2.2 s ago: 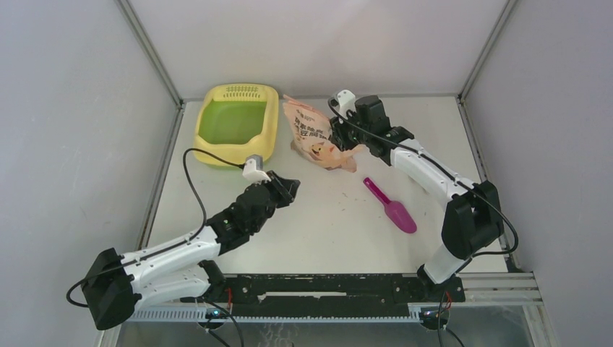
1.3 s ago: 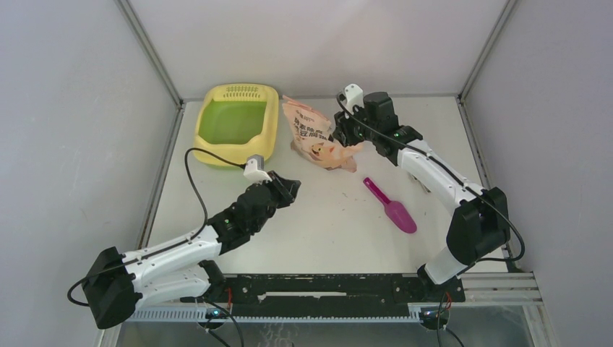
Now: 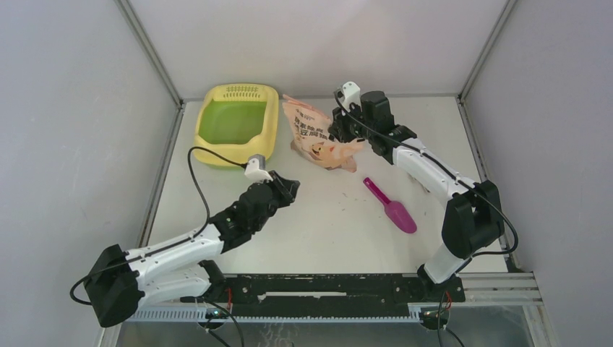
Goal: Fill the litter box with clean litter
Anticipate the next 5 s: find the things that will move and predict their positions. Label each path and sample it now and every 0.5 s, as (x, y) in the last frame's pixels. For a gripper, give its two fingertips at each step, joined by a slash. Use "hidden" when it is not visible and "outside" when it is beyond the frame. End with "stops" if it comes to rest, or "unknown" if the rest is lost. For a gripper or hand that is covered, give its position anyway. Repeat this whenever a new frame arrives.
pink litter bag: (320, 136) (320, 136) (320, 136) (321, 135) (322, 134) (323, 133) (322, 134) (320, 136) (315, 149) (305, 169) (302, 172)
robot's left gripper: (295, 182)/(297, 181) (296, 183)/(298, 183) (298, 181)/(301, 181) (298, 182)/(301, 181) (298, 182)/(301, 181) (299, 181)/(301, 180) (299, 181)/(302, 180) (300, 181)/(302, 180) (299, 180)/(301, 179) (285, 186)/(287, 185) (276, 202)/(278, 201)
robot's right gripper: (329, 129)/(333, 127) (330, 130)/(336, 127) (335, 134)/(340, 131) (335, 130)/(340, 126) (335, 129)/(337, 128) (336, 129)/(336, 129) (348, 122)/(348, 122) (340, 127)/(350, 122) (328, 149)/(334, 145) (312, 206)/(316, 202) (308, 218)/(318, 208)

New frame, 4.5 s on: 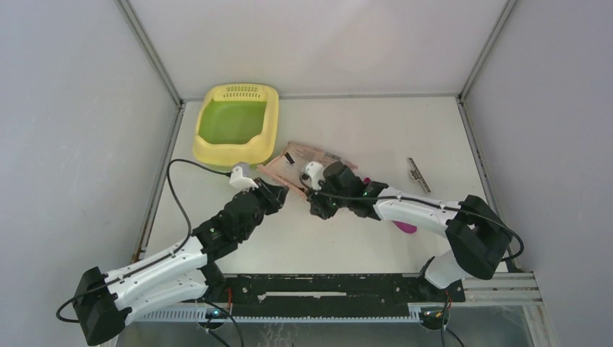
robot's left gripper: (284, 187)/(286, 187) (276, 203)/(278, 202) (275, 211)/(277, 210) (272, 211)/(274, 210) (272, 211)/(275, 210) (272, 211)/(274, 210) (272, 211)/(274, 210) (271, 210)/(274, 209) (269, 209)/(271, 208) (267, 209)/(270, 208) (270, 208)/(275, 206)
robot's right gripper: (311, 211)/(314, 207) (310, 214)/(319, 204) (316, 192)/(330, 188) (336, 180)/(346, 176) (329, 187)/(337, 181) (324, 195)/(330, 189) (323, 198)/(329, 191) (323, 204)/(329, 196) (323, 201)/(328, 192) (323, 194)/(323, 194) (327, 160)/(327, 160)

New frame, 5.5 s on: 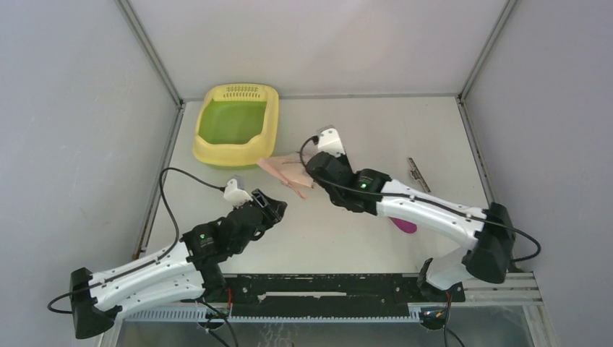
pink litter bag: (305, 167) (319, 186) (326, 182) (332, 170) (335, 170) (333, 170) (330, 173) (327, 175) (323, 174) (332, 152) (337, 129)
robot's left gripper: (274, 208)/(285, 203) (278, 203)/(287, 198) (294, 172)/(301, 167) (299, 146)/(305, 142) (311, 162)/(321, 156) (321, 179)/(330, 173) (321, 185)/(322, 185) (316, 175)/(316, 175) (309, 177)/(309, 177) (328, 138)/(328, 138) (320, 145)/(320, 145)
robot's right gripper: (337, 165)/(337, 165) (336, 182)/(336, 182) (342, 187)/(342, 187) (355, 165)/(355, 165) (350, 169)/(350, 169) (343, 173)/(343, 173) (338, 176)/(338, 176) (330, 169)/(341, 168) (328, 174)/(333, 173) (356, 139)/(356, 139) (353, 147)/(353, 147)

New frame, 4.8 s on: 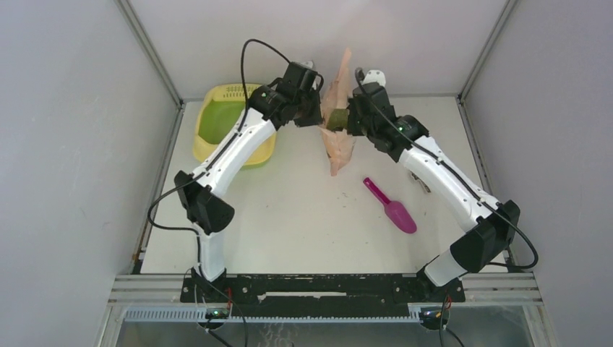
pink litter bag: (338, 117) (336, 155) (335, 164) stops
magenta plastic scoop: (394, 209) (394, 209) (394, 209) (394, 209) (394, 209) (393, 210) (384, 208) (369, 207) (354, 235) (344, 243) (342, 241)
robot's left gripper: (321, 121)/(321, 121) (321, 177)/(321, 177) (316, 178)/(319, 177) (304, 157)/(319, 155) (281, 190)/(304, 187) (279, 202)/(300, 199) (280, 202)/(299, 201) (300, 201)/(316, 205) (317, 203)/(329, 205) (320, 210)/(330, 211) (325, 208)/(327, 208)
robot's right gripper: (354, 121)/(354, 121) (352, 175)/(352, 175) (351, 176)/(359, 176) (366, 174)/(385, 174) (374, 191)/(393, 189) (371, 200)/(387, 197) (378, 202)/(382, 201) (361, 187)/(365, 186) (337, 226)/(339, 223) (325, 230)/(327, 227) (322, 225)/(323, 223)

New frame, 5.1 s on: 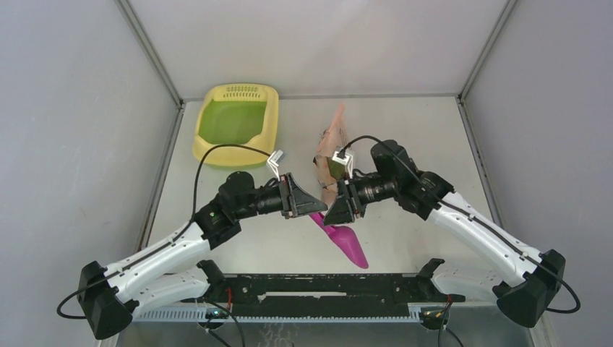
magenta plastic scoop: (342, 241) (334, 236) (326, 231) (324, 228) (324, 226) (325, 223) (338, 201) (340, 211) stops
robot's left gripper: (325, 207)/(327, 207) (315, 217)/(318, 213) (306, 221)/(307, 215) (308, 220)/(308, 213) (309, 218)/(309, 210) (311, 219)/(310, 207) (300, 205)/(308, 193) (285, 214)/(300, 224) (302, 210)/(308, 215) (305, 207)/(305, 210) (308, 207)/(308, 208)
robot's right gripper: (323, 221)/(326, 217) (350, 223)/(364, 201) (346, 236)/(360, 213) (343, 236)/(358, 212) (339, 235)/(351, 217) (344, 219)/(345, 219) (355, 195)/(358, 193) (353, 213)/(354, 212) (348, 216)/(348, 216) stops

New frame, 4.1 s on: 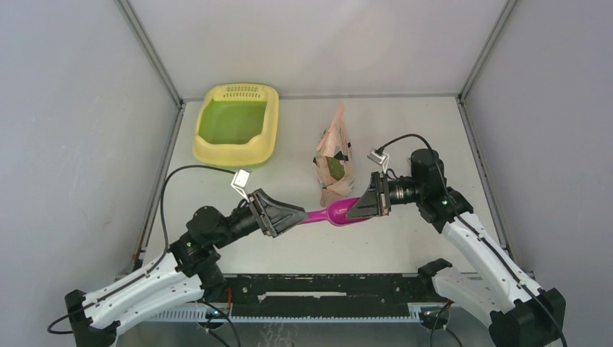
robot's left gripper: (304, 209)/(308, 213) (306, 207)/(306, 210) (309, 206)/(309, 206) (311, 208)/(310, 208) (311, 217)/(312, 218) (313, 219)/(314, 218) (312, 216)/(313, 216) (310, 215)/(312, 214) (311, 214)/(312, 213) (311, 211)/(312, 210) (313, 206)/(313, 205)

